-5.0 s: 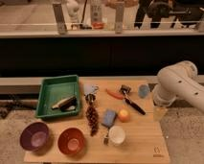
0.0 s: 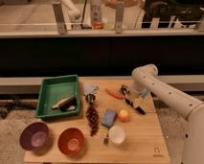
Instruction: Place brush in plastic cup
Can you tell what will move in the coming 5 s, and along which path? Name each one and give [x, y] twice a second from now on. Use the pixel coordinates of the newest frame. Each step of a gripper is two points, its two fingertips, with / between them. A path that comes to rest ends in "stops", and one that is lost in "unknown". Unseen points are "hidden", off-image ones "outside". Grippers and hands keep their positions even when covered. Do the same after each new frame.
black-handled dish brush: [131, 99] [131, 99] [130, 99] [130, 98] [129, 98] [129, 98] [128, 97] [128, 97] [127, 97] stops

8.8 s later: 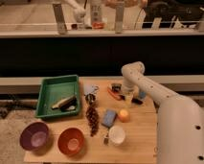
black-handled dish brush: [125, 94] [125, 94] [125, 94] [125, 94] [124, 94] [124, 94] [125, 94] [124, 94] [122, 94] [121, 92] [121, 90]
red chili pepper: [113, 94] [113, 94] [113, 94] [113, 94] [113, 94] [113, 94] [113, 94] [112, 95] [110, 96] stops
robot's right gripper: [128, 103]/[122, 89] [127, 104]/[123, 89] [126, 104]/[125, 89] [126, 103]/[125, 89] [125, 99]/[125, 94] [125, 97]/[125, 96] [127, 98]/[127, 96] [127, 98]/[127, 96] [124, 97]/[124, 96] [123, 96]/[123, 94] [123, 94]/[122, 92]

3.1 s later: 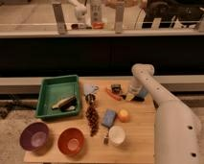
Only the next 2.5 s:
black-handled dish brush: [126, 94] [124, 94] [122, 93] [121, 92] [121, 89] [120, 87]
robot's right gripper: [127, 98]/[127, 96] [127, 98]/[127, 96] [124, 97]/[124, 96] [123, 96]/[123, 94] [123, 93]/[123, 92] [123, 89]/[123, 87]

